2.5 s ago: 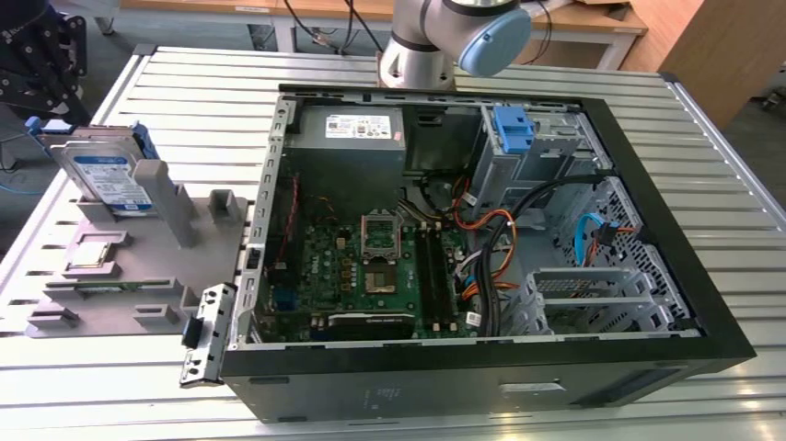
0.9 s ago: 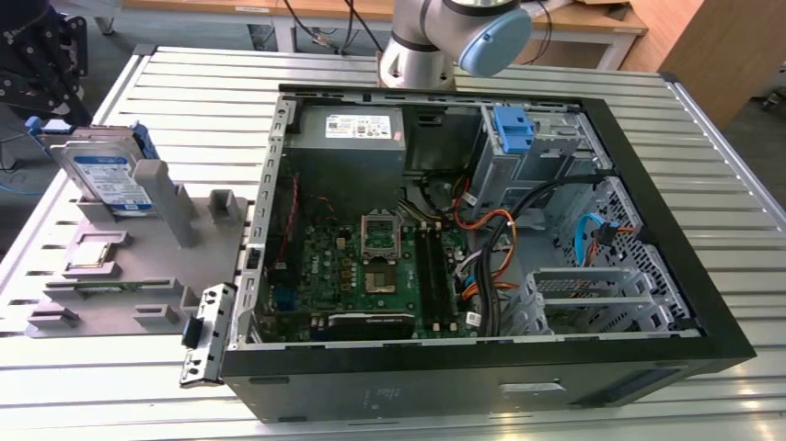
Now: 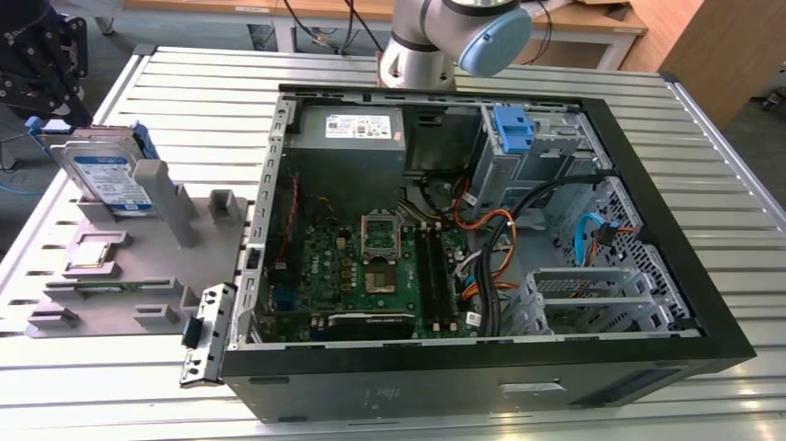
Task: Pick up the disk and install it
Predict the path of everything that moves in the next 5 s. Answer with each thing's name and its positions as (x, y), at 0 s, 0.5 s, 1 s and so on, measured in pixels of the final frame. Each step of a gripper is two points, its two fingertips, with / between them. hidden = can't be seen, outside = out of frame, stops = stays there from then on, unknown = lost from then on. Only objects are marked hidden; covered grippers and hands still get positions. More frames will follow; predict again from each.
gripper: (85, 133)/(85, 133) (85, 133)/(85, 133) (85, 133)/(85, 133) (90, 127)/(80, 139) (94, 121)/(75, 144) (95, 118)/(72, 146) (95, 118)/(72, 146) (96, 119)/(73, 146) (100, 122)/(77, 149) (102, 125)/(80, 152) (101, 128)/(80, 155)

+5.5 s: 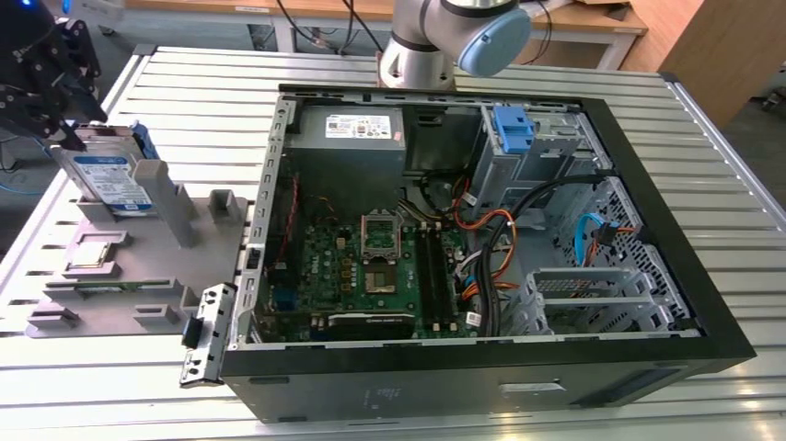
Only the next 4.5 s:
gripper: (101, 130)/(81, 158) (100, 131)/(82, 159) (100, 132)/(83, 160) (101, 134)/(84, 162) (102, 137)/(86, 165) (104, 139)/(88, 167) stops

